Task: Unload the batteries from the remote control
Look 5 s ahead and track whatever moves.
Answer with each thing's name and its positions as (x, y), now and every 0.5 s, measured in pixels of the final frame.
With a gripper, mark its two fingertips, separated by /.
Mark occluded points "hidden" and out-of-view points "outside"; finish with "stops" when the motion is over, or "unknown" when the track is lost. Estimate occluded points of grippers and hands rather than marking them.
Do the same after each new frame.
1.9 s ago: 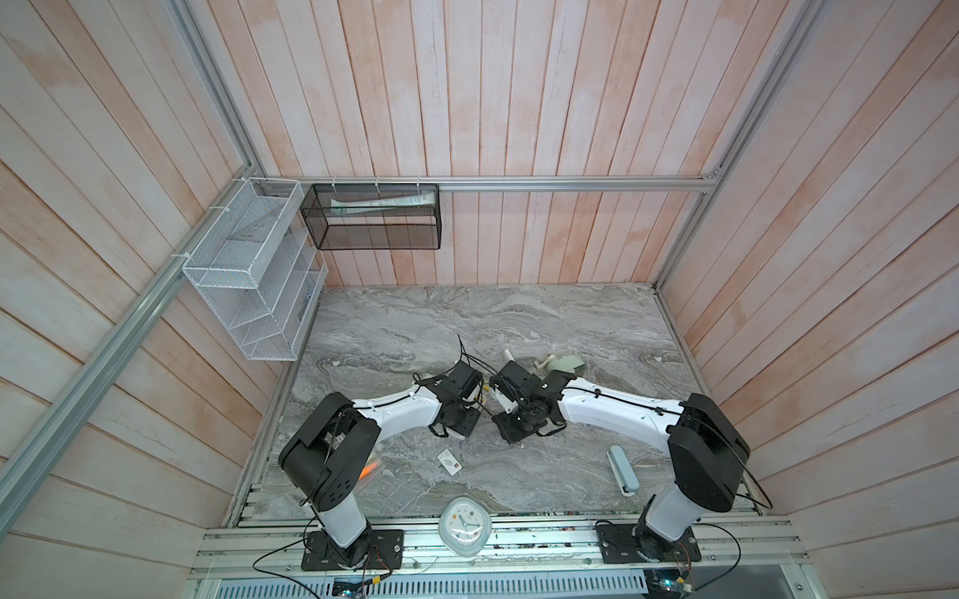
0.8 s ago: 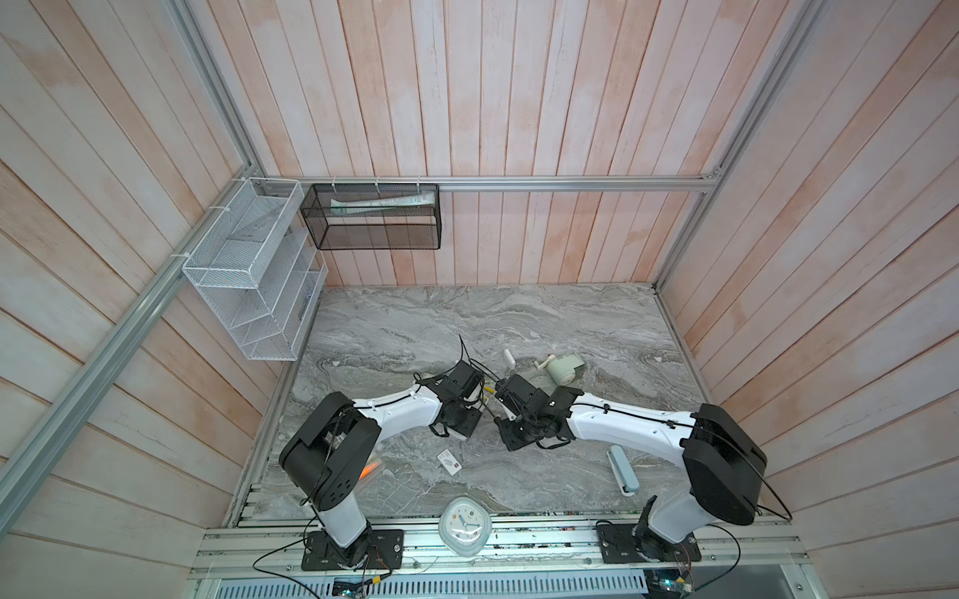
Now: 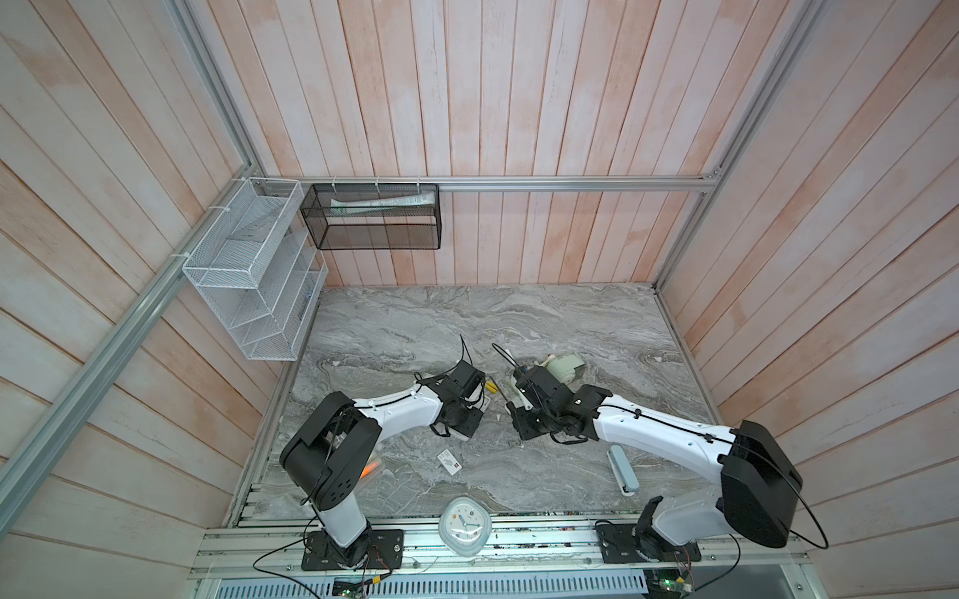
black and yellow screwdriver: (512, 412) (543, 417) stops
left gripper: (470, 436)/(482, 415) (471, 435)/(482, 414) (477, 437)/(485, 415) (470, 430)/(477, 405) (442, 407)/(444, 381) (415, 383)/(411, 357) (404, 382)/(397, 354) (397, 387)/(388, 356) (390, 391)/(379, 358) (393, 392)/(387, 358) (394, 392)/(390, 358)
right gripper: (514, 425)/(524, 419) (542, 433)/(553, 429) (542, 436)/(554, 431) (543, 434)/(557, 428) (556, 416)/(565, 401) (568, 399)/(572, 375) (581, 394)/(585, 367) (593, 391)/(600, 363) (605, 389)/(614, 359) stops

